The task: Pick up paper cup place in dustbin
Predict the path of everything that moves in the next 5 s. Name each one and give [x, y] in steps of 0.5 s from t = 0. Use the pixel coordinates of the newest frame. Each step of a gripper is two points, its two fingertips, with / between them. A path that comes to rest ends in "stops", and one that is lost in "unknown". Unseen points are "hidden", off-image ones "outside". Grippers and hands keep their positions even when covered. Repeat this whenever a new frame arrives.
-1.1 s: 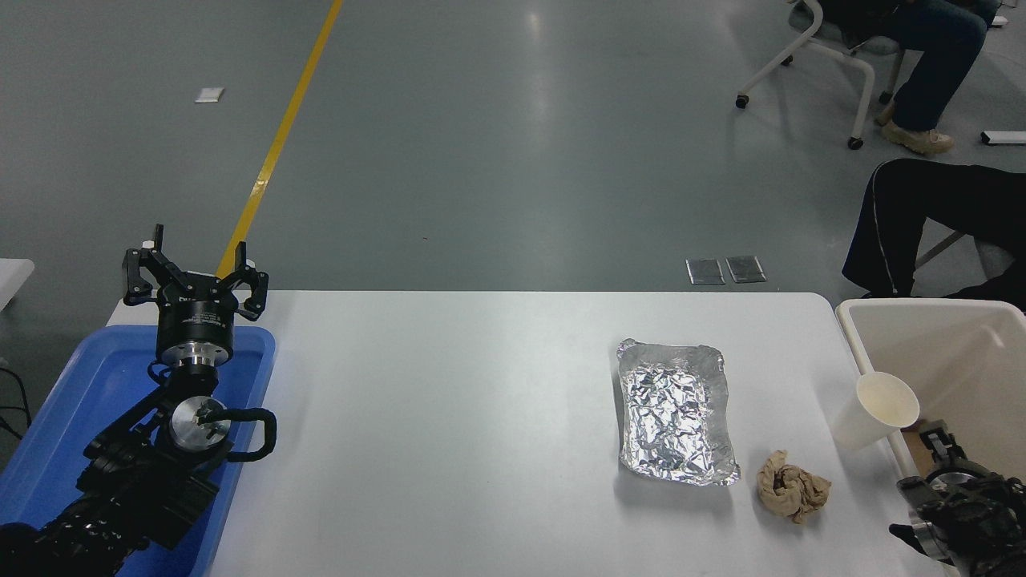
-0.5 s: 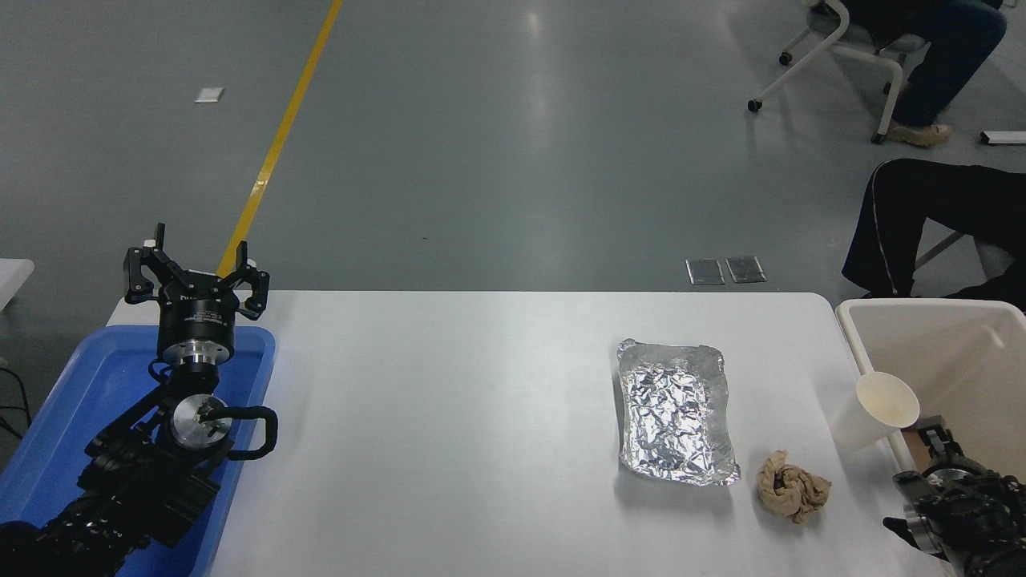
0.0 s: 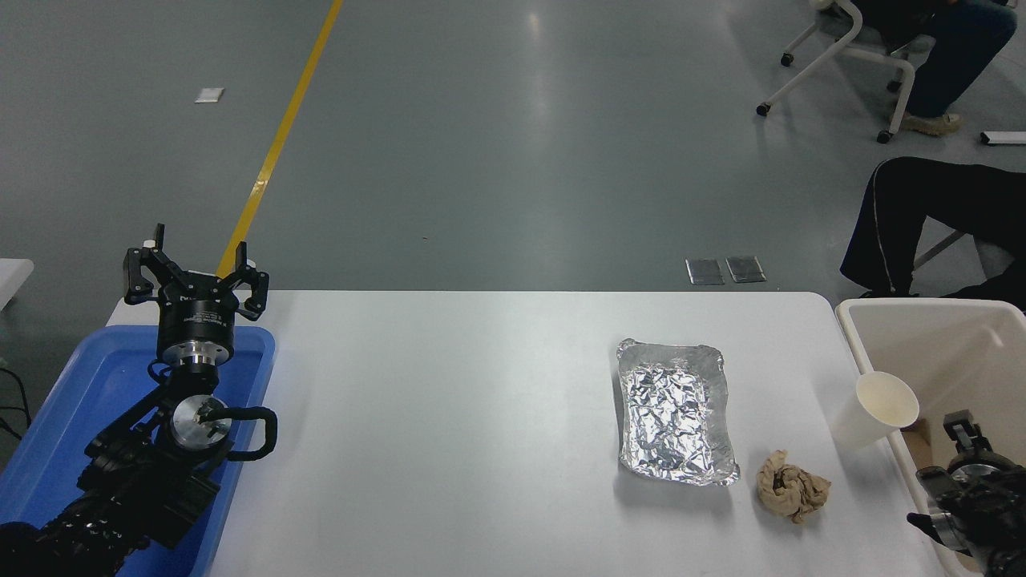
robot's right gripper: [974, 432]/[1007, 494] outside outside [924, 268]/[984, 312] [825, 269]/[895, 307] [800, 270]/[886, 300] [834, 298]/[925, 316] [895, 327]/[977, 347] [921, 376]/[995, 402] [915, 400]/[986, 427] [921, 429]/[921, 429]

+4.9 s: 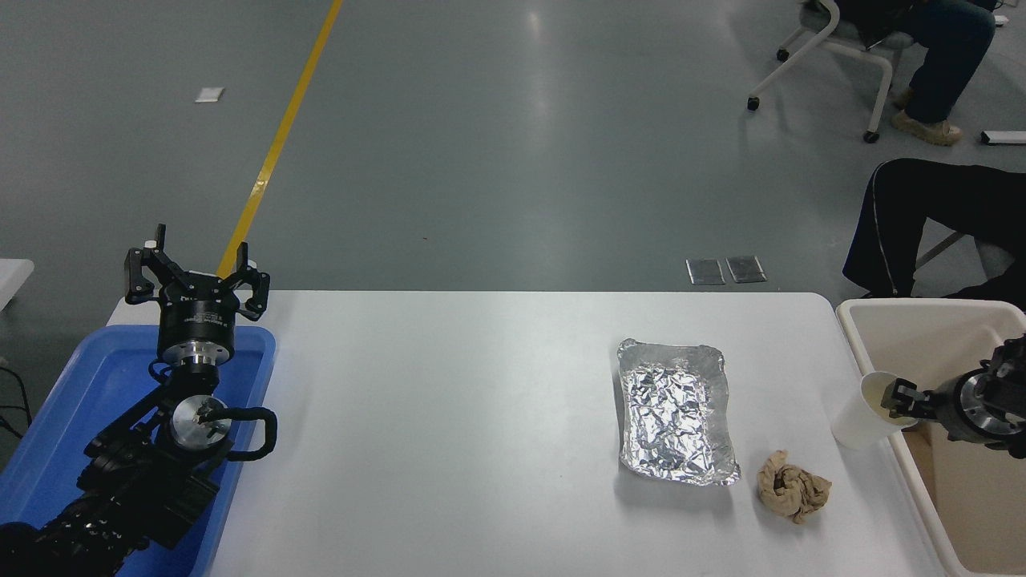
white paper cup: [875, 410] [886, 409] [910, 385] [938, 323] [960, 229] [989, 251] [997, 305] [990, 379] hidden hidden hidden
robot's right gripper: [924, 426]/[926, 427] [909, 425]/[909, 425] [933, 406]/[933, 406] [961, 342]/[961, 342] [992, 251]/[992, 251] outside outside outside [972, 442]/outside [968, 430]/outside [896, 335]/[957, 371]

